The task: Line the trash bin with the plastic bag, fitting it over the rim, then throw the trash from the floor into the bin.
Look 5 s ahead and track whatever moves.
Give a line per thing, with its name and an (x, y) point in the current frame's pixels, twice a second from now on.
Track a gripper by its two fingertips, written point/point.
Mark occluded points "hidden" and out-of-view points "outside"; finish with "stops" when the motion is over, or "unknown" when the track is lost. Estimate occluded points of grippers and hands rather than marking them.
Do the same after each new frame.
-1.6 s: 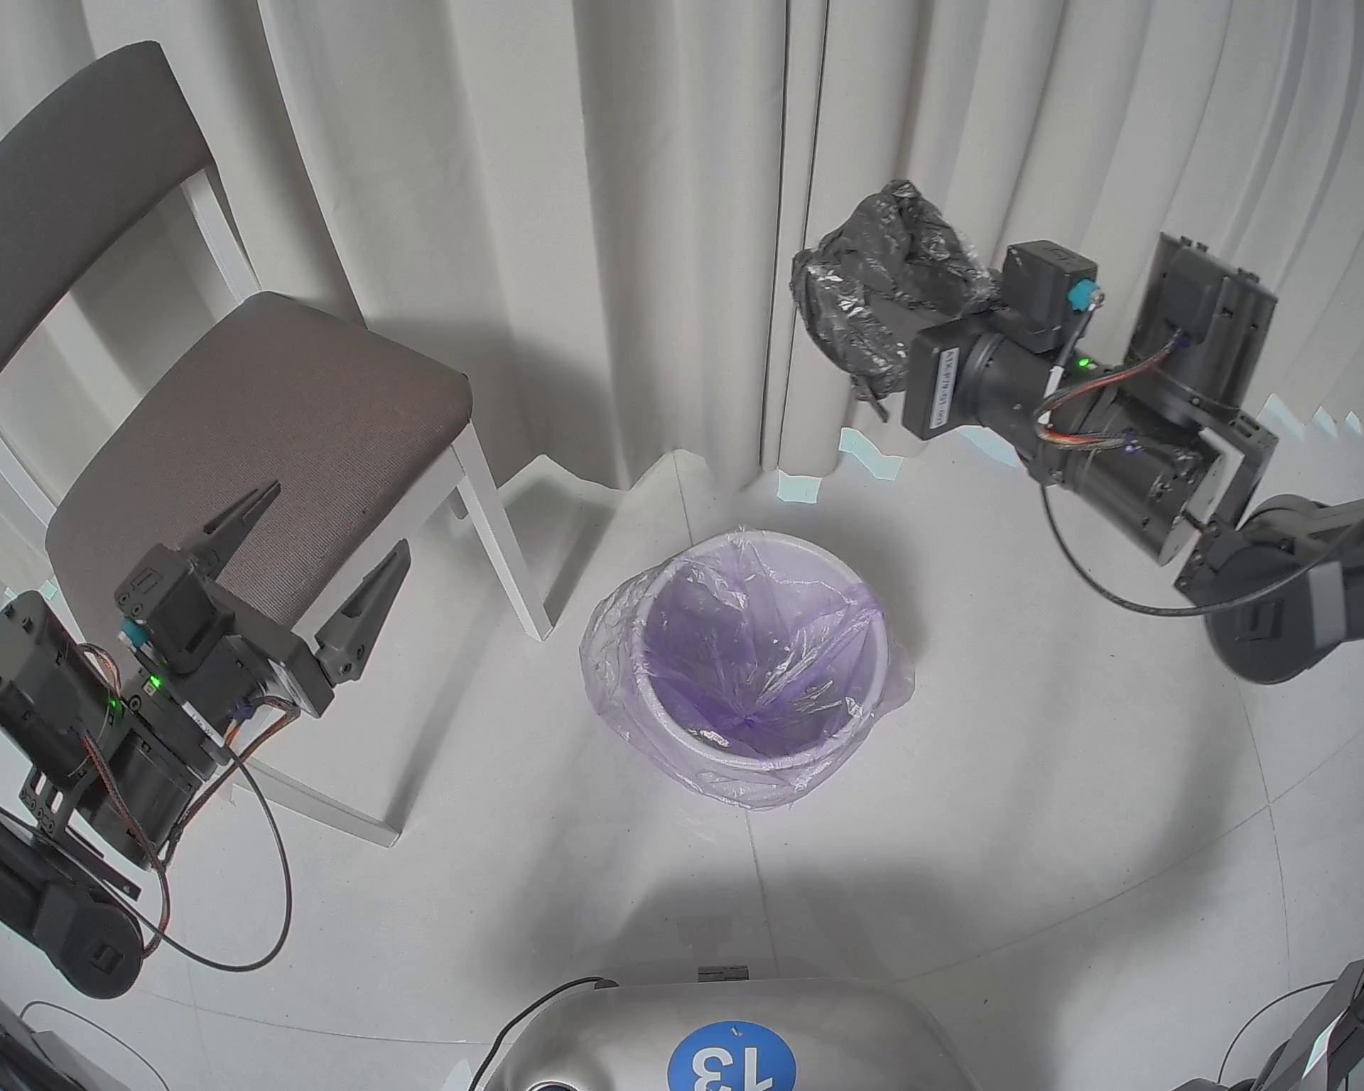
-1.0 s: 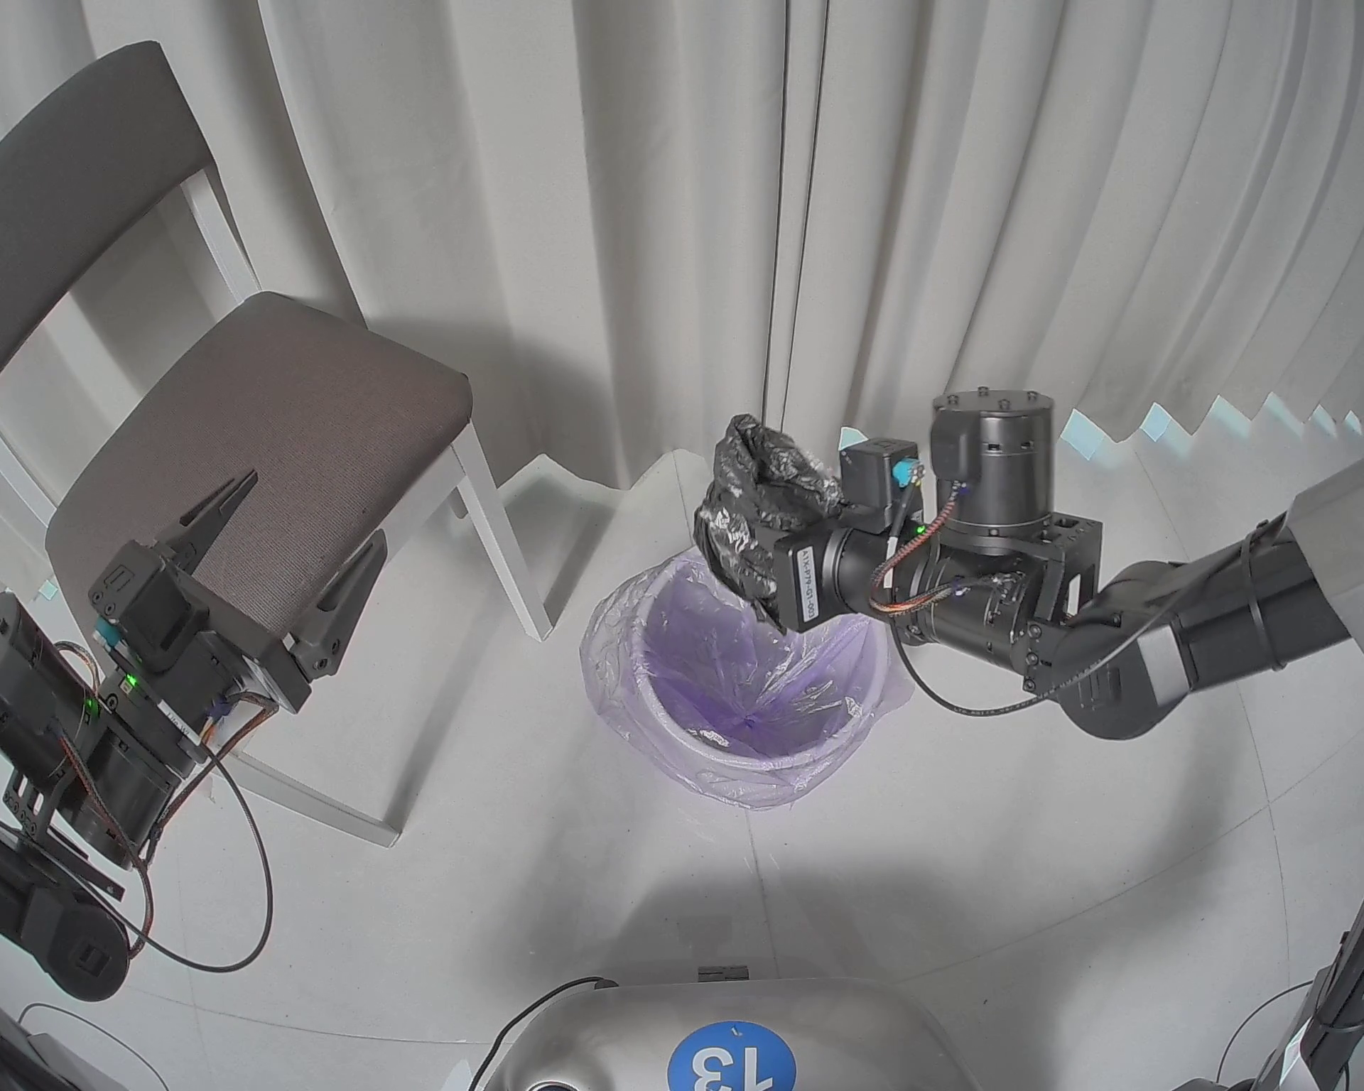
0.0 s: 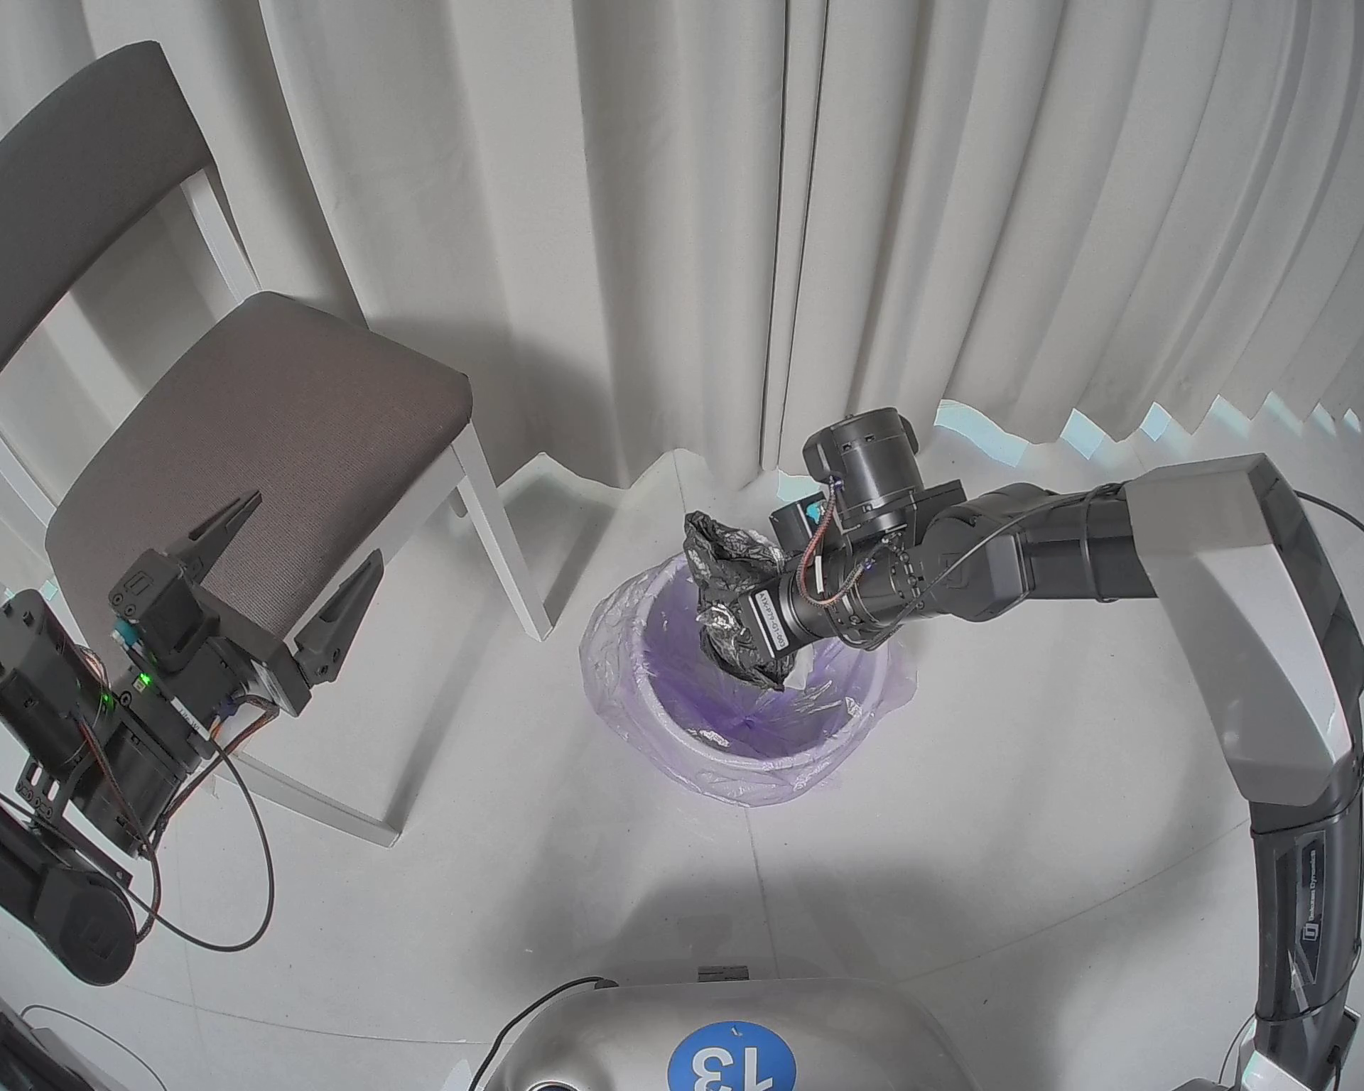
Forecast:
crumpled black plastic wrapper: (746, 603) (744, 632) (742, 661) (747, 648) (754, 625) (747, 626) (732, 644) (723, 656) (725, 658) (728, 661) (745, 641)
robot's left gripper: (263, 503)/(379, 568) (268, 511)/(383, 575) (273, 516)/(387, 582) (283, 529)/(397, 598) (286, 531)/(400, 600) (274, 517)/(390, 586) (271, 511)/(388, 581) (272, 514)/(389, 584) (278, 521)/(394, 591) (287, 531)/(401, 601) (293, 536)/(408, 607)
robot's right gripper: (747, 621)/(754, 618) (739, 660)/(745, 657) (743, 676)/(749, 674) (751, 665)/(758, 663) (760, 637)/(767, 635) (750, 628)/(756, 625) (740, 635)/(773, 619) (717, 647)/(802, 607) (704, 636)/(788, 598) (705, 640)/(759, 615) (772, 643)/(776, 641)

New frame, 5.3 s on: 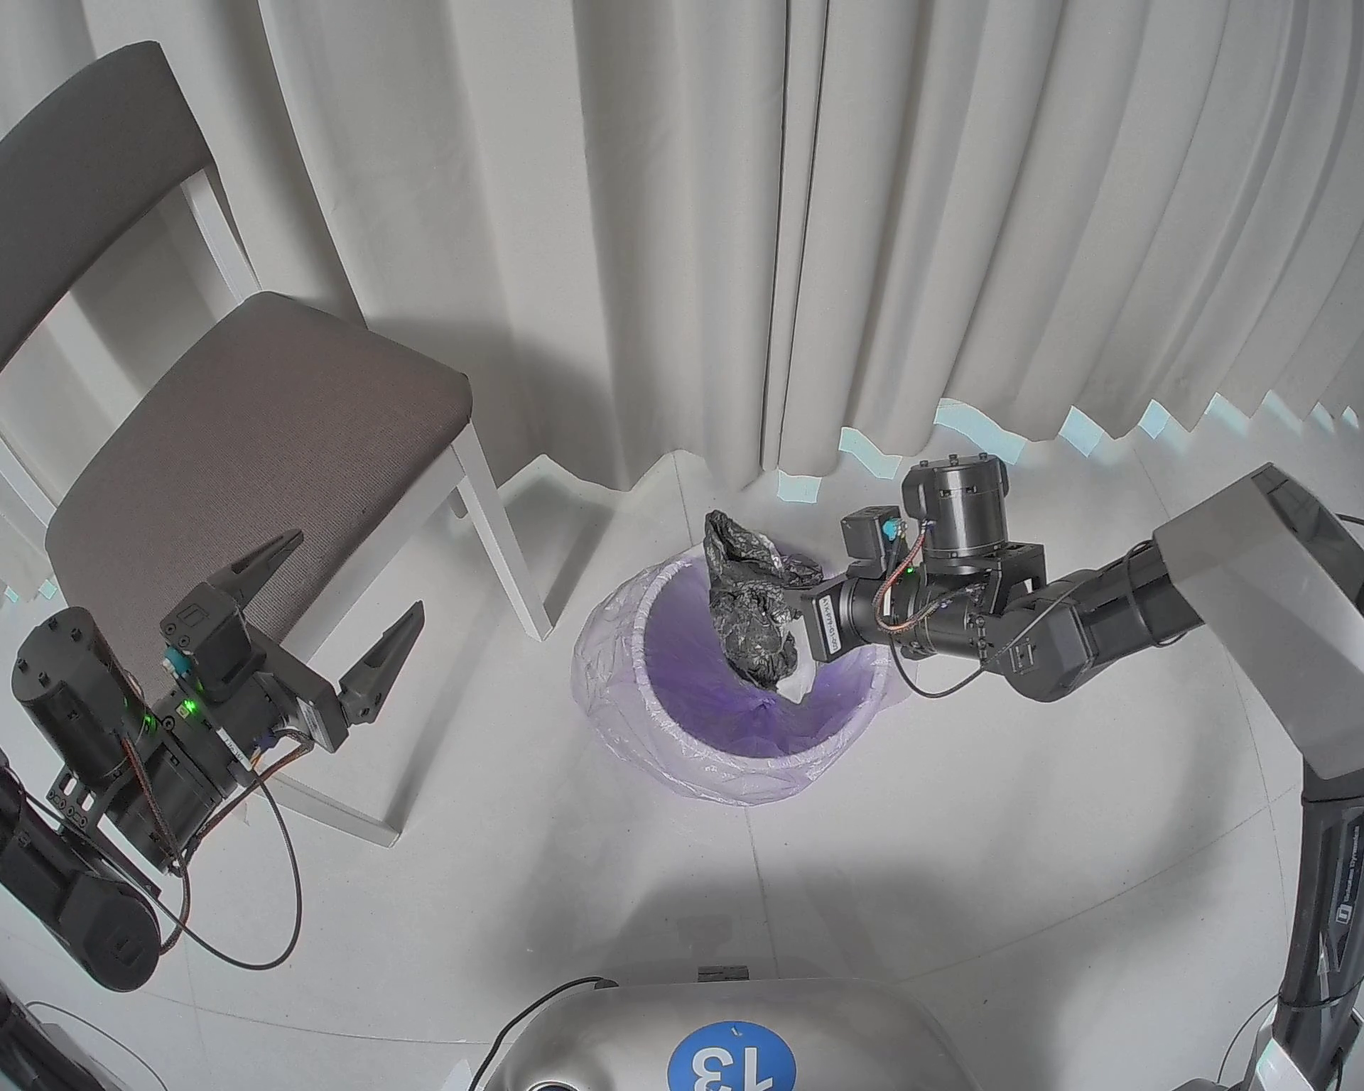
crumpled black plastic wrapper: (763, 605) (750, 597) (744, 646) (736, 675) (731, 693) stops
robot's left gripper: (306, 544)/(421, 620) (310, 549)/(426, 626) (313, 552)/(428, 630) (338, 573)/(453, 655) (457, 675)/(560, 749) (527, 641)/(619, 694) (545, 662)/(628, 705) (574, 649)/(654, 686) (548, 701)/(634, 732) (519, 686)/(618, 720) (544, 651)/(651, 689)
robot's right gripper: (789, 591)/(793, 589) (773, 588)/(778, 586) (743, 609)/(804, 587) (794, 624)/(878, 590) (927, 670)/(1020, 626) (986, 631)/(1079, 596) (995, 607)/(1076, 604) (958, 623)/(1028, 634) (926, 640)/(993, 653) (877, 633)/(941, 645) (879, 658)/(940, 669)

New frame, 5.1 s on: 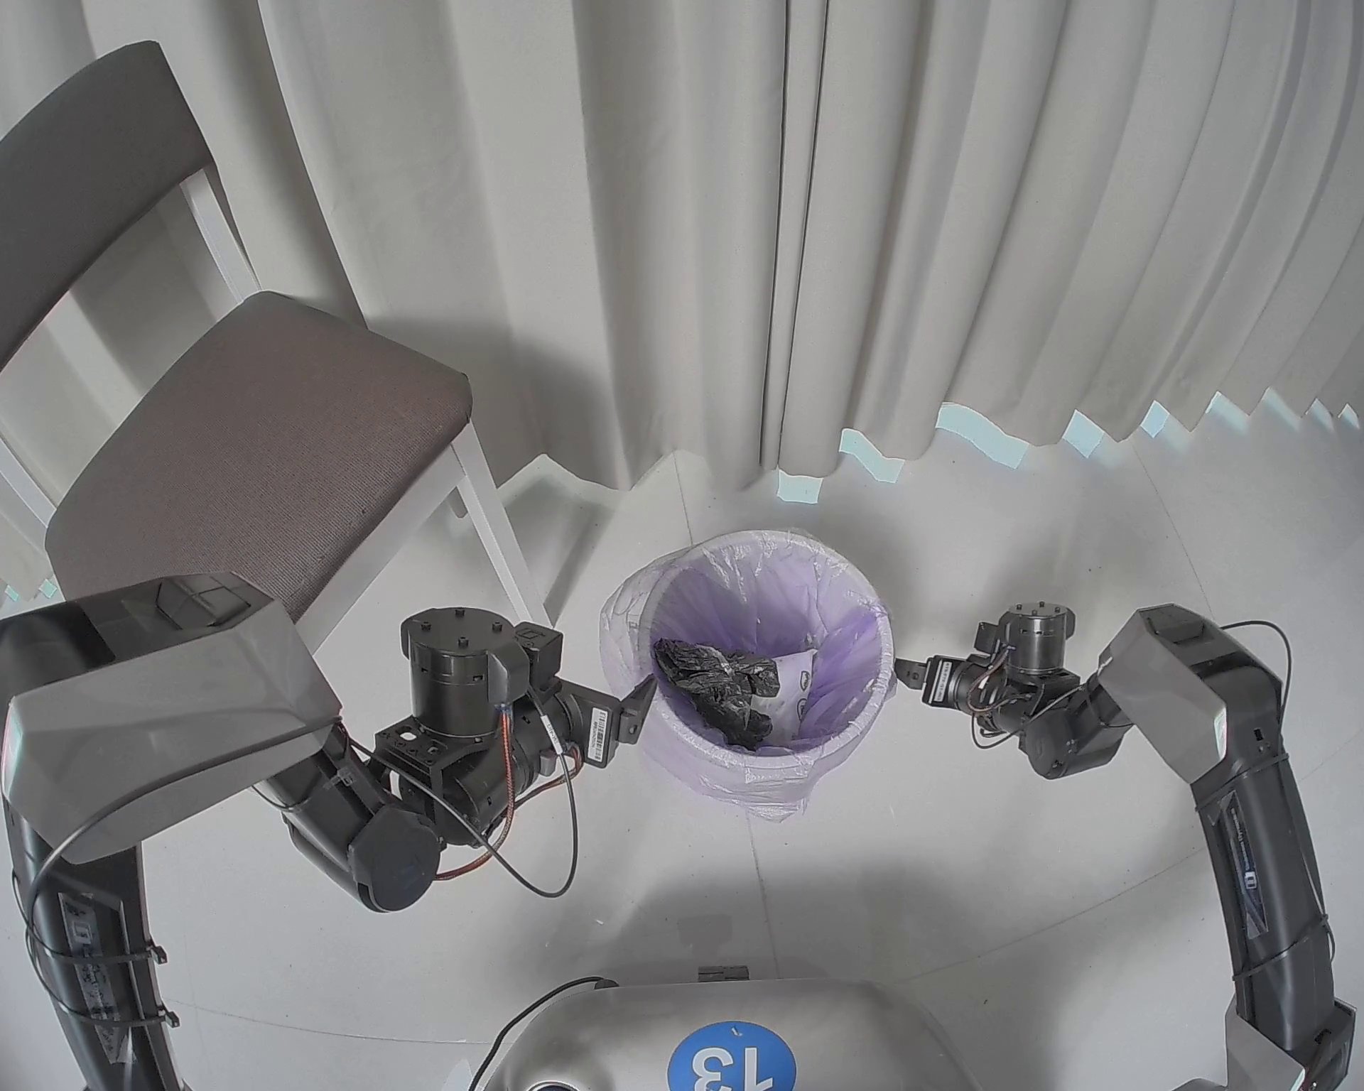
robot's left gripper: (545, 646)/(653, 685) (540, 551)/(657, 587) (368, 357)/(494, 362) (187, 317)/(304, 300) (23, 356)/(118, 327) outside/(7, 434) outside outside outside outside outside
robot's right gripper: (893, 661)/(954, 671) (979, 579)/(1048, 577) (1090, 399)/(1166, 407) (1186, 323)/(1259, 339) (1304, 299)/(1361, 319) outside outside outside outside outside outside

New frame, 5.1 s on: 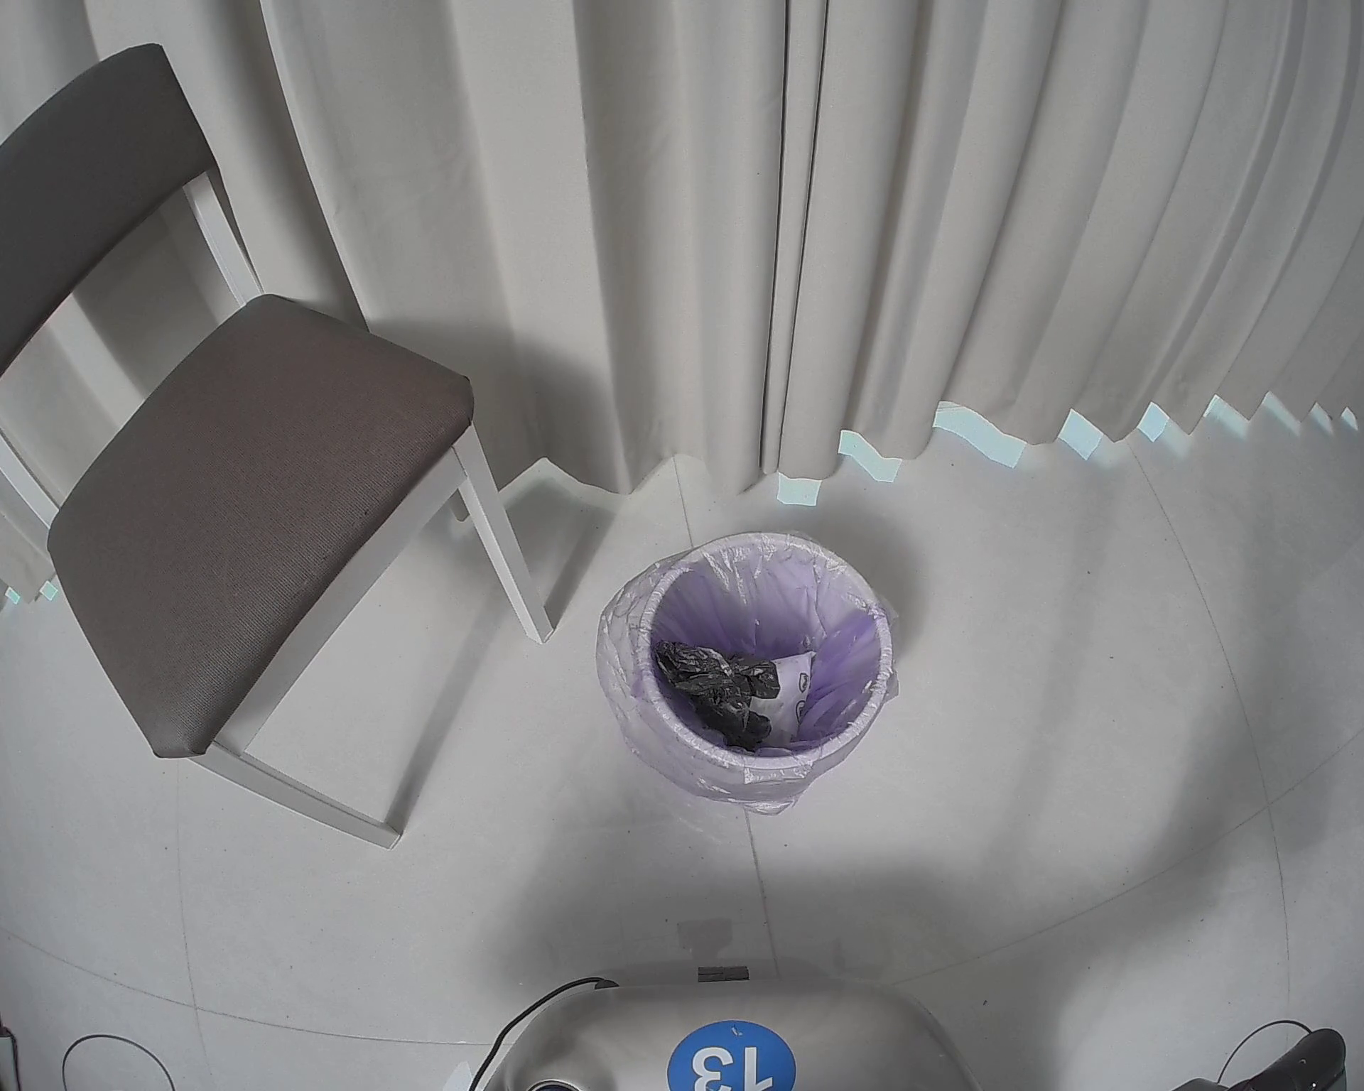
robot's left gripper: outside (27, 900)/(98, 910) (44, 905)/(121, 926) (77, 915)/(181, 976) stops
robot's right gripper: outside outside outside outside outside (1299, 900)/outside (1292, 908)/outside (1286, 915)/outside (1269, 937)/(1356, 851) (1283, 920)/(1357, 856) (1283, 917)/(1353, 867)

